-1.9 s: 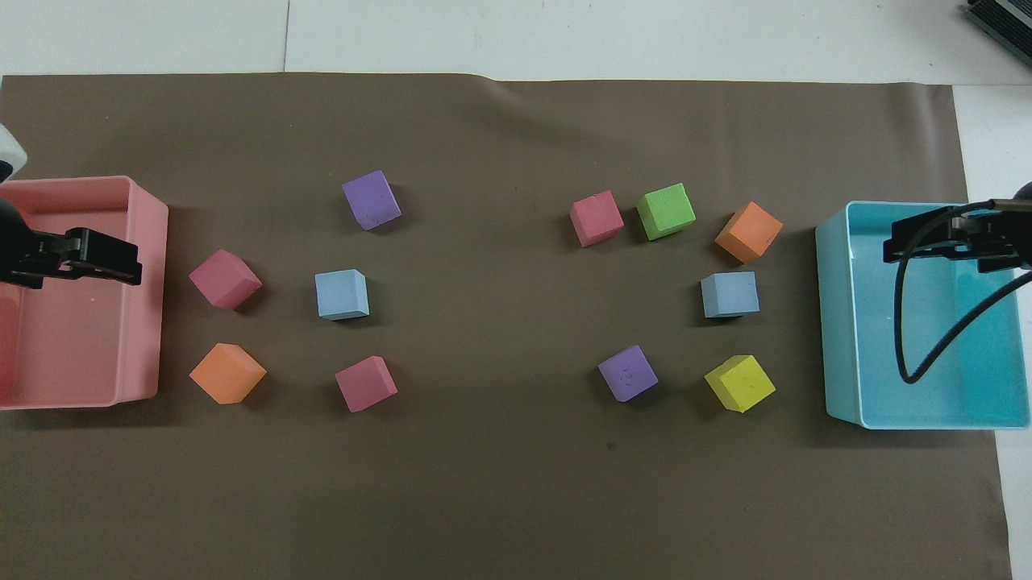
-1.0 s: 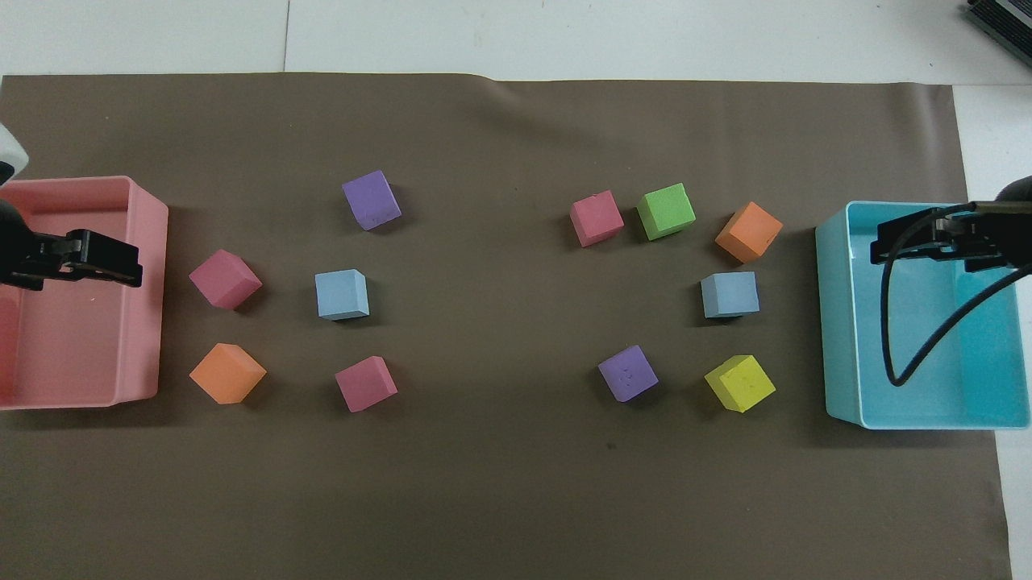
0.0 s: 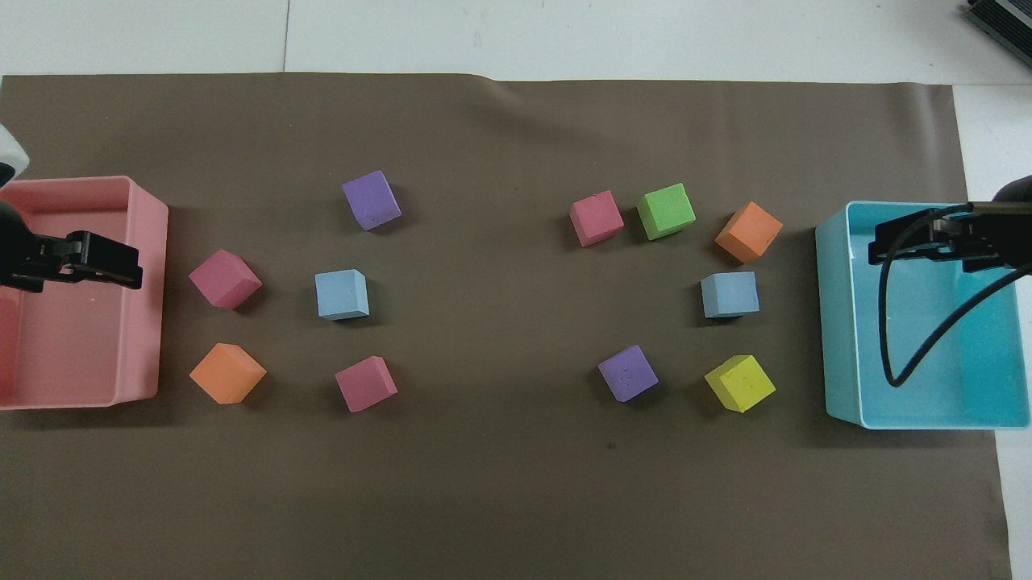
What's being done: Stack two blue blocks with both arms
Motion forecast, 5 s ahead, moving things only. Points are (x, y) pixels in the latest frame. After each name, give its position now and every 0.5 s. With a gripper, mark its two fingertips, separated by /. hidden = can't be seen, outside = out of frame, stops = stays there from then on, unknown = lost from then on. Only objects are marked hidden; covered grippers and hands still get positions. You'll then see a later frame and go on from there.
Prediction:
robot's right gripper: (966, 260)/(877, 253) (964, 260)/(875, 253) (963, 260)/(875, 253) (958, 262)/(870, 255) (927, 264)/(846, 258) (868, 277)/(797, 272) (831, 285)/(767, 280) (791, 281)/(731, 276) (774, 284)/(718, 280) (760, 285)/(704, 282) (755, 282)/(699, 280)

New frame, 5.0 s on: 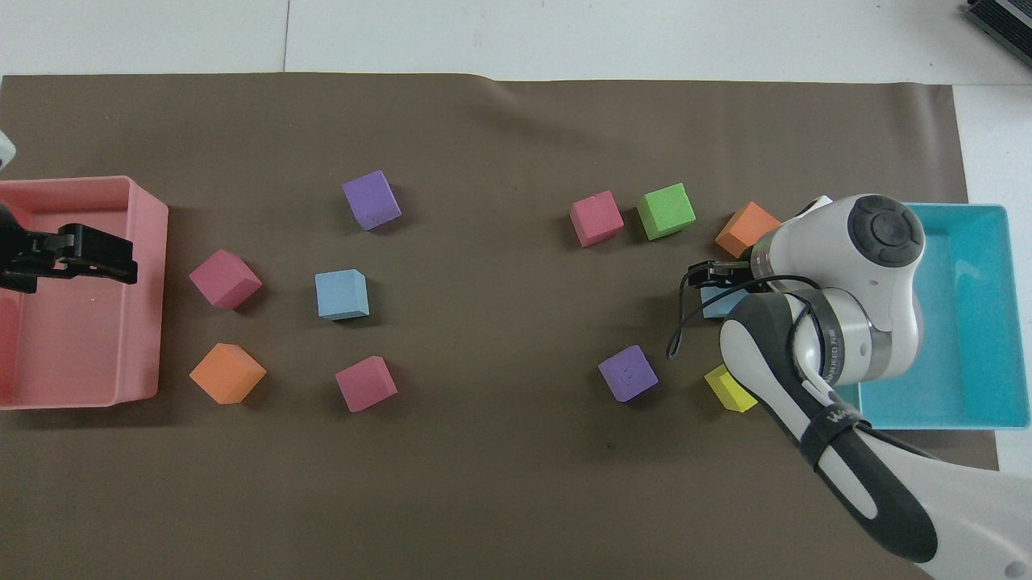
light blue block: (729, 295) (729, 295) (729, 295) (728, 295) (726, 292) (719, 283) (677, 274) (602, 287) (533, 313) (502, 326) hidden
robot's right gripper: (755, 282)/(699, 279) (756, 286)/(700, 283) (755, 292)/(700, 290) (743, 292)/(708, 291) (744, 288)/(711, 287) (745, 274)/(709, 274) (700, 267)/(664, 269) (617, 274)/(580, 280) (536, 308)/(501, 314) (516, 318)/(480, 321) (511, 325)/(477, 325)

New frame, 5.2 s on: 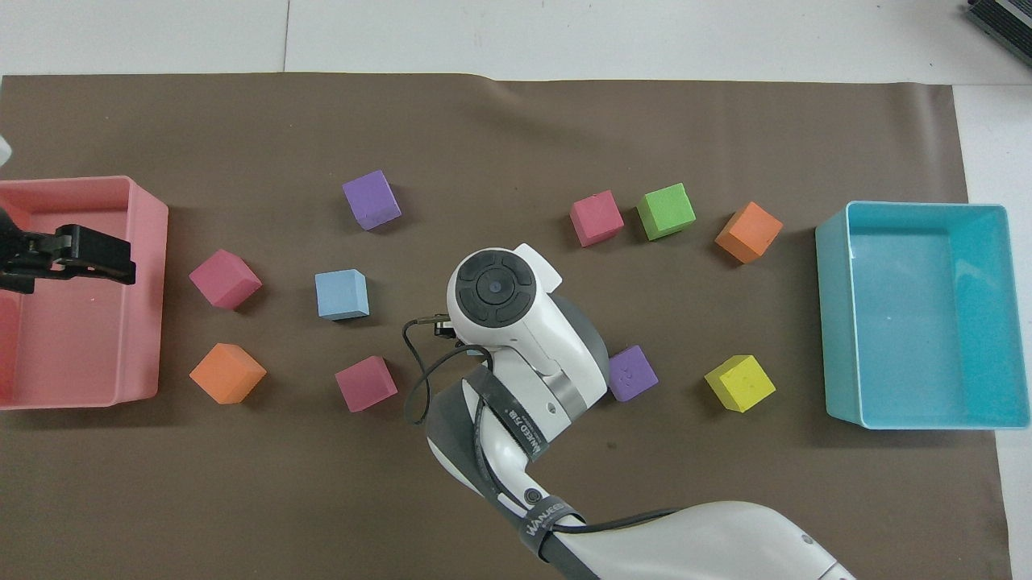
robot's left gripper: (123, 272)/(27, 281) (123, 272)/(27, 282) (124, 272)/(27, 282) (130, 274)/(34, 282) (159, 291)/(63, 298) (206, 311)/(114, 314) (223, 334)/(134, 337) (236, 336)/(150, 339) (299, 328)/(224, 332) (336, 322)/(268, 328) (361, 306)/(298, 314)
robot's right gripper: (506, 329)/(472, 329) (503, 335)/(469, 335) (508, 334)/(465, 334) (517, 321)/(456, 316) (571, 293)/(509, 282) (572, 298)/(534, 290) (543, 310)/(542, 310) (538, 324)/(538, 324) (547, 319)/(546, 318) (543, 318)/(543, 318) (538, 325)/(537, 325)

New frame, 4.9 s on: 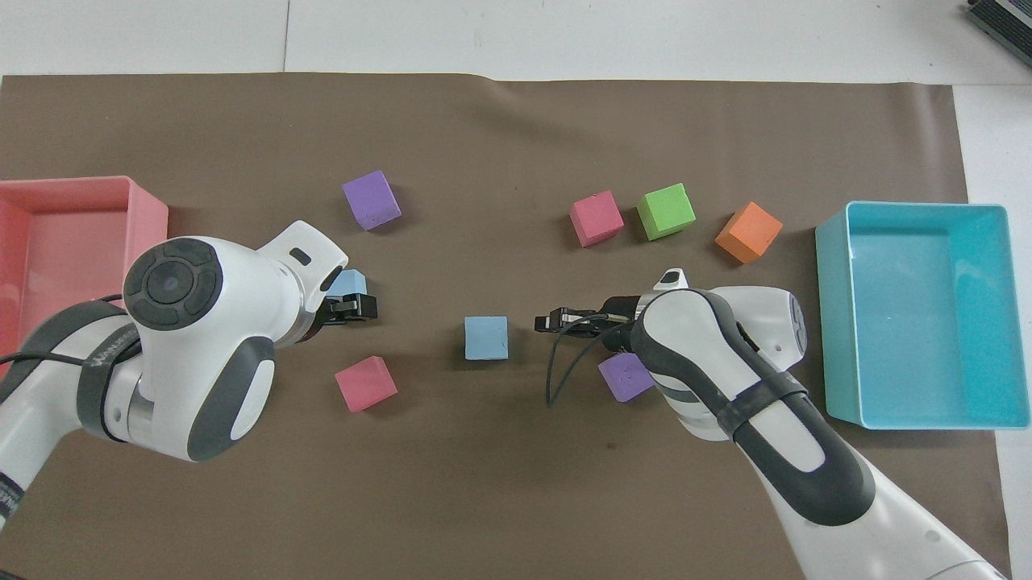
light blue block: (342, 295) (342, 295) (342, 295) (342, 295) (342, 295) (342, 295) (342, 295) (340, 295) (338, 291) (354, 292) (396, 307)
robot's left gripper: (359, 310)/(294, 318) (364, 300)/(302, 308) (368, 292)/(307, 299) (366, 289)/(306, 295) (369, 287)/(311, 293) (370, 287)/(313, 292) (365, 287)/(308, 292) (360, 288)/(316, 292) (357, 285)/(318, 289) (354, 277)/(314, 282) (410, 294)/(368, 302)

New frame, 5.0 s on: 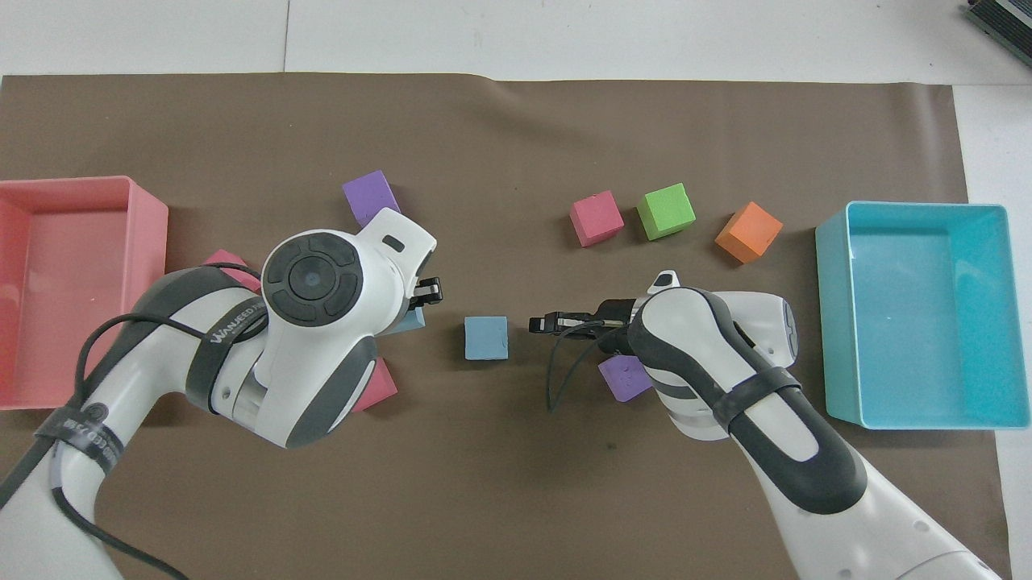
light blue block: (397, 308) hidden hidden hidden hidden hidden hidden hidden hidden hidden (485, 335)
robot's left gripper: (412, 295)/(370, 303) (460, 316)/(418, 326) (491, 321)/(450, 330) (503, 323)/(463, 331) (505, 324)/(465, 332) (505, 327)/(465, 331) (506, 328)/(465, 327) (505, 329)/(466, 328) (506, 330)/(465, 329) (516, 329)/(456, 327) (518, 317)/(455, 316)

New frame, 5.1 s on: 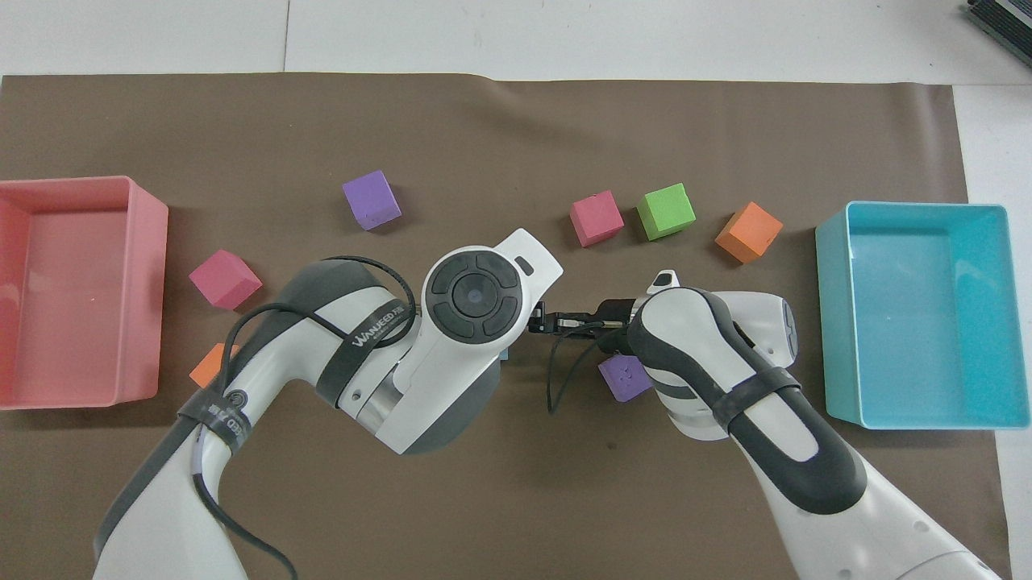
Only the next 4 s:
robot's left gripper: (516, 313)/(451, 312) (452, 277)/(381, 283) (330, 253)/(249, 257) (224, 248)/(136, 253) (166, 258)/(72, 262) stops
robot's right gripper: (532, 324)/(532, 324) (532, 323)/(531, 323) (540, 305)/(540, 304) (587, 268)/(586, 268) (662, 247)/(662, 247) (751, 263)/(731, 260) (862, 253)/(797, 246) (969, 256)/(885, 245) (976, 278)/(890, 263)

